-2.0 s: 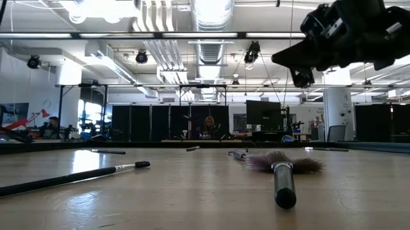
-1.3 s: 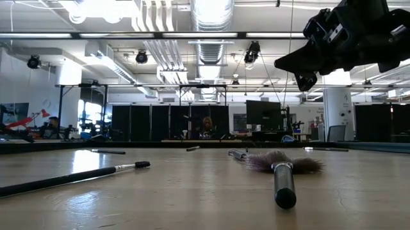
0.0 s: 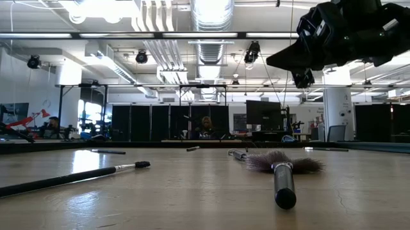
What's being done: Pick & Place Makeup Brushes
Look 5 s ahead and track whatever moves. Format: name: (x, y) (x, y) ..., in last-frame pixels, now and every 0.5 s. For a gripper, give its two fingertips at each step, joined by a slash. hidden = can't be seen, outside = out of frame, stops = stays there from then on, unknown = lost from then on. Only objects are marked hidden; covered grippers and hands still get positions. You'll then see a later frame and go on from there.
small makeup brush with silver ferrule: (238, 155) (238, 155) (238, 155) (238, 155) (238, 155) (238, 155) (238, 155) (238, 155) (227, 154) (191, 113) hidden
robot's left gripper: outside outside outside outside outside (181, 61)/(182, 61) (222, 110)/(228, 106) (227, 141)/(240, 140) (219, 155)/(226, 155) (205, 107)/(205, 107) (170, 28)/(170, 28)
robot's right gripper: (267, 61)/(267, 62) (267, 64)/(267, 64) (267, 65)/(267, 65) (268, 66)/(267, 66) (269, 70)/(269, 70) (282, 98)/(282, 98) (285, 104)/(285, 104) (285, 104)/(285, 104) (288, 107)/(288, 107) stops

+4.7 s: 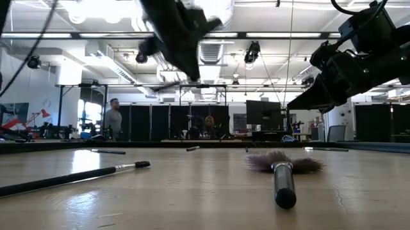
thin black makeup brush: (326, 149) (326, 149) (326, 149) (326, 149) (326, 149) (326, 149) (326, 149) (326, 149) (326, 149) (325, 149) (295, 121)
robot's left gripper: (195, 80)/(195, 80) outside outside outside outside (44, 9)/(43, 9) (147, 56)/(147, 56) (180, 73)/(180, 73) (185, 74)/(185, 74) (185, 74)/(185, 74) (193, 67)/(194, 59)
robot's right gripper: (287, 107)/(287, 107) (287, 107)/(287, 107) (280, 91)/(280, 91) (271, 74)/(271, 74) (270, 71)/(270, 71) (272, 81)/(272, 81) (289, 107)/(289, 107) (309, 130)/(312, 130) (302, 146)/(307, 146) (302, 149)/(303, 149) (281, 115)/(281, 115)

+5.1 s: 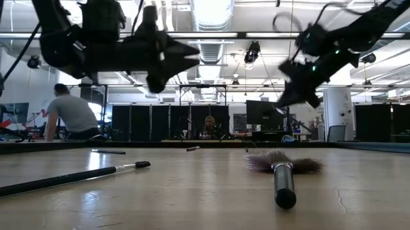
thin black makeup brush: (290, 118) (268, 54) (257, 38) (250, 35) (226, 50) hidden hidden hidden hidden hidden hidden
robot's left gripper: (198, 61)/(199, 52) (229, 37)/(230, 27) (244, 25)/(245, 16) (250, 13)/(250, 5) (239, 28)/(239, 27) outside outside outside outside outside (133, 78)/(133, 78)
robot's right gripper: (275, 106)/(275, 106) (259, 29)/(259, 29) (250, 9)/(250, 9) (243, 4)/(243, 4) outside/(251, 4) (262, 24)/(262, 24) (255, 28)/(255, 28) (238, 35)/(238, 35) (223, 38)/(223, 38) (232, 37)/(232, 37) (250, 63)/(250, 64)

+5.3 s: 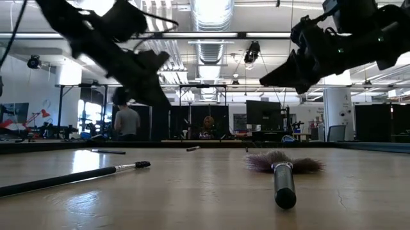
slim black makeup brush: (193, 148) (193, 148) (193, 148) (187, 147) (173, 121) (112, 59) (37, 19) hidden hidden hidden hidden
robot's left gripper: (168, 106)/(169, 106) (192, 128)/(196, 126) (195, 143)/(199, 143) (195, 146)/(195, 146) (194, 118)/(194, 118) (159, 37)/(159, 37) outside outside outside outside outside
robot's right gripper: (260, 82)/(260, 82) (264, 85)/(264, 85) (264, 85)/(264, 85) (264, 84)/(264, 84) (264, 84)/(264, 84) (263, 82)/(263, 82) (262, 76)/(262, 76) (262, 75)/(262, 75) stops

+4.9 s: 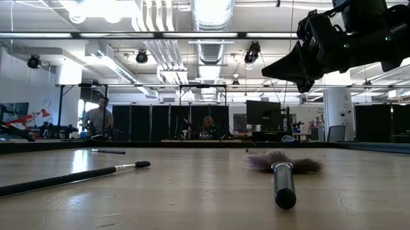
large fluffy fan brush: (284, 172) (284, 172) (284, 172) (284, 172) (284, 172) (284, 172) (284, 172) (273, 165) (259, 145) (250, 150) (248, 152)
robot's left gripper: outside outside (111, 4)/(111, 4) (176, 54)/(176, 54) (177, 86)/(177, 86) (181, 101)/(181, 101) (181, 102)/(181, 102) (180, 104)/(180, 104) (181, 100)/(181, 100) (180, 100)/(180, 100) (171, 106)/(171, 106)
robot's right gripper: (262, 72)/(262, 73) (262, 73)/(262, 73) (262, 73)/(262, 73) (262, 73)/(262, 73) (256, 73)/(256, 73) (275, 95)/(275, 95) (283, 146)/(279, 153) (277, 155)/(277, 156) (267, 121)/(267, 121) (252, 126)/(251, 126) (244, 123)/(255, 127)

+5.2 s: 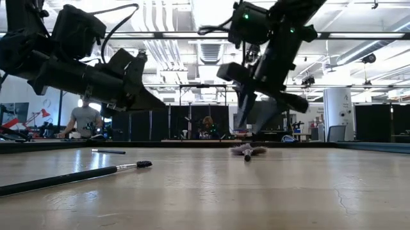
large fluffy fan brush: (248, 152) (244, 151) (234, 151) (239, 121) (222, 36) (225, 29) (225, 24) (213, 26) (192, 29) (79, 17) hidden
robot's left gripper: (164, 106)/(164, 106) (161, 100)/(161, 100) (161, 101)/(161, 101) (159, 93)/(159, 92) (194, 35)/(194, 34) (218, 30)/(220, 19) (219, 28)/(222, 16) (228, 16)/(229, 11) (200, 29)/(200, 26) outside outside
robot's right gripper: (241, 125)/(255, 131) (236, 151)/(251, 154) (229, 156)/(232, 156) (231, 115)/(233, 115) (224, 25)/(224, 25) (222, 11)/(222, 11) (222, 6)/(222, 7) outside outside/(235, 5) (249, 27)/(249, 28) (245, 35)/(245, 35)

